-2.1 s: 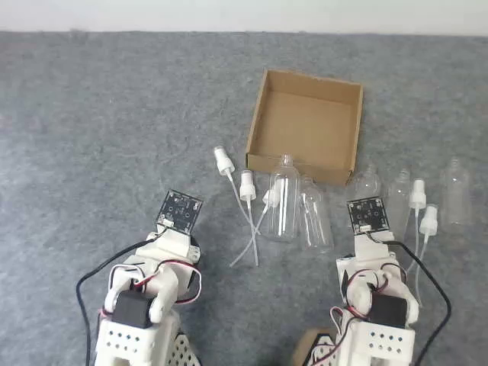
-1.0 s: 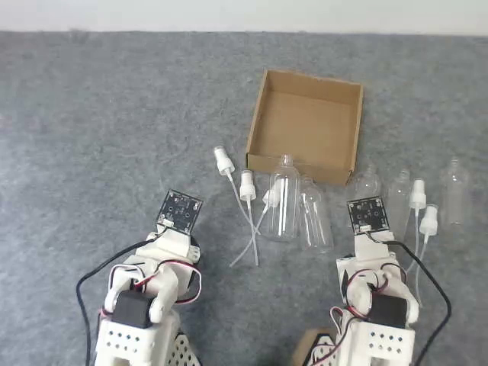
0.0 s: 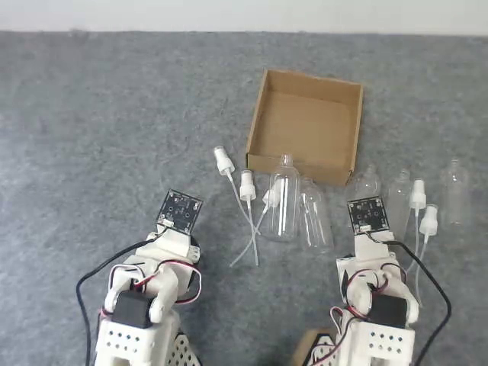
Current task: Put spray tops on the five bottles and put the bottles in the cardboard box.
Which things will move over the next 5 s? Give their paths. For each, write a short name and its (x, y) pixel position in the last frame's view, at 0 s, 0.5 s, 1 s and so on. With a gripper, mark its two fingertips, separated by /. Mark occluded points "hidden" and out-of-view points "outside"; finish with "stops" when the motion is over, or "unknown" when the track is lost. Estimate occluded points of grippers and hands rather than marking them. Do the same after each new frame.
left gripper: (181, 238)/(186, 239) (181, 238)/(186, 239) (181, 238)/(186, 239) (181, 238)/(186, 239) (181, 238)/(186, 239) (181, 238)/(186, 239) (181, 238)/(186, 239) (181, 238)/(187, 239) (167, 231)/(172, 233) (157, 227)/(162, 228) (157, 227)/(162, 228)
right gripper: (358, 238)/(364, 237) (358, 238)/(364, 237) (358, 238)/(364, 237) (358, 238)/(364, 237) (358, 238)/(364, 237) (358, 238)/(364, 237) (358, 238)/(364, 237) (358, 238)/(364, 237) (362, 228)/(367, 227) (390, 196)/(397, 196) (426, 173)/(438, 175)

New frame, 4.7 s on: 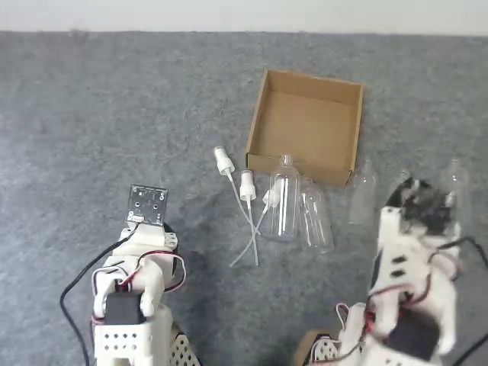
white spray top: (232, 178) (232, 178) (232, 178) (232, 178) (232, 178) (232, 178) (232, 178) (232, 178) (232, 178) (230, 179) (220, 184)
left gripper: (157, 227)/(162, 228) (157, 227)/(162, 228) (157, 227)/(162, 228) (157, 227)/(162, 228) (147, 228)/(153, 228) (139, 225)/(145, 225) (141, 204)/(150, 205) (169, 159)/(187, 159) (192, 162)/(218, 156) (198, 165)/(227, 156) (199, 164)/(220, 159)
right gripper: (408, 179)/(416, 180) (438, 168)/(454, 171) (446, 174)/(473, 179) (444, 186)/(477, 192) (454, 207)/(483, 216) (463, 224)/(486, 235) (464, 230)/(486, 241) (451, 235)/(481, 240) (447, 235)/(479, 238) stops

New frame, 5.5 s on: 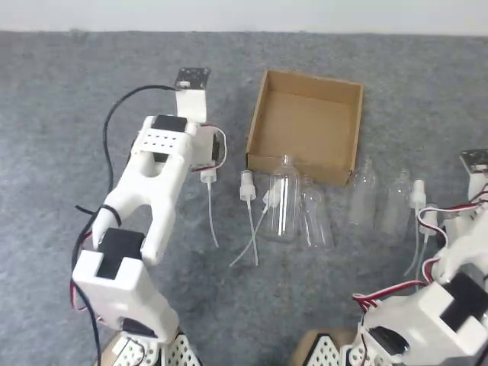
white spray top: (210, 189) (201, 190) (193, 194) (185, 207) (177, 220) (171, 231) (171, 231) (171, 232) (169, 217) (162, 155) (107, 112)
clear plastic bottle: hidden hidden hidden hidden hidden (459, 246) (458, 239) (455, 229) hidden hidden (231, 194)
left gripper: (201, 163)/(213, 163) (197, 163)/(210, 165) (193, 165)/(206, 168) (185, 176)/(198, 178) (177, 186)/(191, 188) (171, 194)/(185, 197) (171, 195)/(185, 197) (171, 196)/(185, 198) (169, 178)/(184, 180) (153, 111)/(175, 111) (71, 69)/(92, 57)
right gripper: (445, 239)/(477, 242) (445, 239)/(477, 242) (445, 239)/(477, 242) (442, 239)/(474, 240) (438, 238)/(472, 238) (437, 234)/(471, 232) (435, 230)/(471, 221) (436, 226)/(470, 213) (408, 187)/(440, 179) (283, 166)/(310, 149) (210, 200)/(236, 176)

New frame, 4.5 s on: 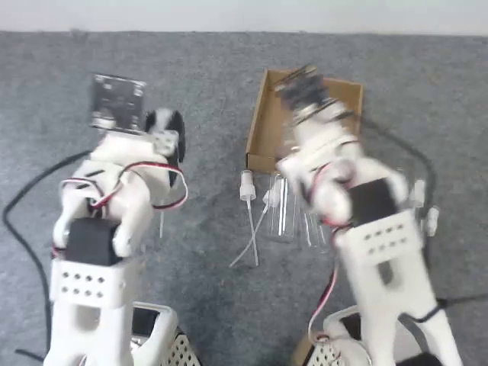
white spray top: (162, 155) (107, 112) (129, 103) (148, 101) (163, 109) (176, 128) (190, 147) (200, 163) (207, 175) (213, 174) (220, 172)
clear plastic bottle: hidden (231, 194) (228, 198) (226, 199) (226, 200) (226, 201) (226, 203) (226, 204) (226, 204) (232, 200) (237, 197)
left gripper: (153, 111)/(175, 111) (71, 69)/(92, 57) (94, 61)/(116, 51) (116, 56)/(138, 48) (135, 66)/(156, 59) (151, 92)/(172, 86) (168, 119)/(188, 113) (179, 137)/(202, 134) (181, 143)/(211, 146) (177, 141)/(204, 142) (172, 138)/(196, 139)
right gripper: (283, 166)/(310, 149) (210, 200)/(236, 176) (202, 199)/(229, 176) (199, 199)/(226, 176) (198, 199)/(226, 176) (197, 199)/(224, 174) (195, 200)/(223, 172) (195, 200)/(222, 171) (195, 201)/(223, 171) (201, 196)/(230, 169) (207, 191)/(237, 166)

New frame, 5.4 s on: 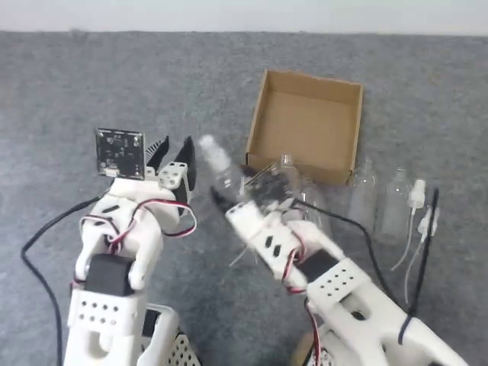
cardboard box: (305, 127) (305, 127) (305, 127) (305, 127) (305, 133) (305, 140) (305, 147) (301, 145) stops
white spray top: (226, 171) (285, 129) (330, 113) (360, 111) (360, 111) (359, 111) (359, 111) (359, 111) (346, 112) (338, 109) (326, 83)
white spray top: (249, 206) (249, 206) (249, 206) (249, 206) (247, 214) (244, 222) (242, 230) stops
clear plastic bottle: (241, 194) (288, 155) (329, 143) (354, 143) (354, 143) (354, 143) (354, 143) (354, 143) (342, 143) (335, 140) (325, 112)
clear plastic bottle: (284, 201) (294, 201) (300, 201) (301, 202) (301, 208) (301, 213) (301, 219) stops
clear plastic bottle: (315, 217) hidden (329, 219) (329, 219) (330, 226) (331, 234) (332, 241) stops
left gripper: (168, 136)/(190, 136) (179, 132)/(209, 134) (199, 127)/(229, 128) (229, 140)/(257, 143) (235, 148)/(258, 151) (242, 157)/(258, 159) (249, 165)/(259, 166) (210, 145)/(234, 143) (194, 139)/(222, 138) (189, 137)/(216, 138) (188, 139)/(215, 140)
right gripper: (211, 187)/(242, 165) (265, 141)/(301, 135) (303, 118)/(348, 114) (332, 114)/(375, 117) (331, 115)/(375, 117) (331, 115)/(375, 117) (331, 115)/(374, 117) (331, 115)/(374, 117) (318, 117)/(361, 117) (310, 113)/(354, 112) (298, 90)/(343, 89)

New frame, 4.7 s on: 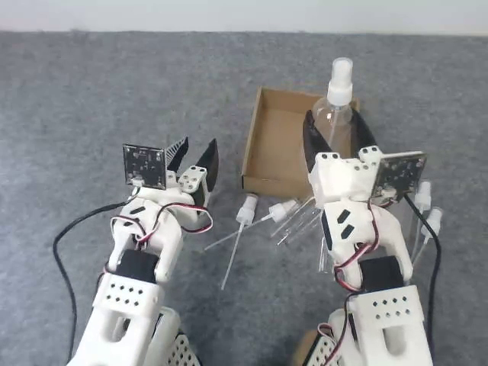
white spray top: (337, 107) (318, 68) (287, 67) (269, 70) (271, 76) (273, 77) (271, 78) (269, 80) (271, 80) (275, 81) (278, 69)
clear plastic bottle: (334, 137) (319, 95) (291, 92) (275, 94) (278, 99) (279, 99) (277, 100) (276, 102) (277, 102) (281, 103) (283, 93)
left gripper: (188, 136)/(215, 138) (188, 140)/(216, 142) (188, 140)/(216, 142) (193, 142)/(220, 144) (200, 145)/(227, 148) stops
right gripper: (309, 110)/(354, 109) (291, 77)/(335, 76) (266, 79)/(304, 73) (251, 82)/(285, 73) (254, 85)/(287, 76) (257, 86)/(289, 78) (255, 87)/(286, 79) (253, 90)/(285, 81) (255, 91)/(286, 82) (258, 93)/(291, 85) (258, 83)/(295, 77)

